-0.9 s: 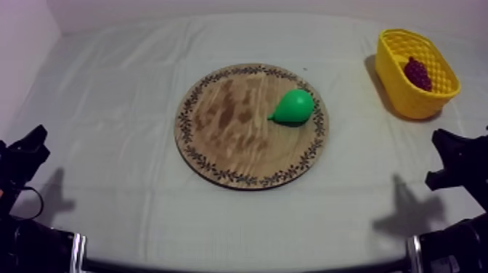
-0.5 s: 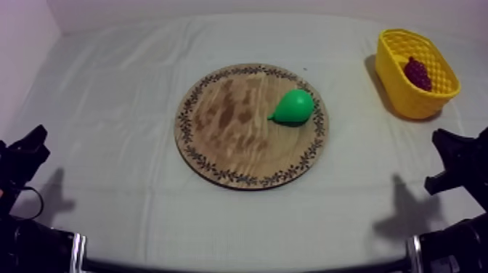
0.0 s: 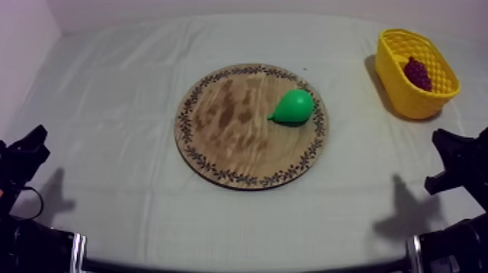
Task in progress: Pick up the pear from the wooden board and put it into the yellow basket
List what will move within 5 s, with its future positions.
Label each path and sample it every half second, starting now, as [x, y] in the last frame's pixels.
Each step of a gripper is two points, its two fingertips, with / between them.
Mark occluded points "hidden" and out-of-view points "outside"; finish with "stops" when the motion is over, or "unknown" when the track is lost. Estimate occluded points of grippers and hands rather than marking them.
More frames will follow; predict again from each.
green toy pear: [294, 107] [294, 107] [294, 107] [294, 107] [294, 107] [294, 107] [294, 107] [294, 107] [294, 107] [297, 99] [316, 63]
robot's right gripper: [439, 136]/[439, 136] [439, 133]/[440, 132] [451, 88]/[452, 88] [407, 17]/[408, 17] [355, 26]/[355, 25] [324, 42]/[324, 41] [320, 57]/[323, 45] [316, 81]/[322, 43] [305, 104]/[312, 64] [297, 122]/[304, 87] [292, 121]/[299, 96]

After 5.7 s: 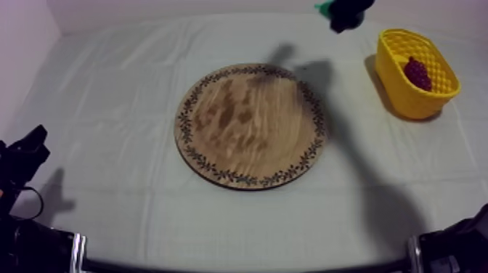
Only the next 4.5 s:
green toy pear: [343, 11] [377, 31] [411, 51] [428, 68] [420, 80] [414, 91] stops
robot's right gripper: [333, 29]/[353, 7] [411, 15]/[439, 9] [419, 58]/[448, 56] [406, 71]/[436, 68] [411, 66]/[441, 64] [437, 52]/[466, 51] [462, 89]/[475, 87] [449, 131]/[450, 131] [440, 133]/[451, 131] [439, 134]/[449, 135]

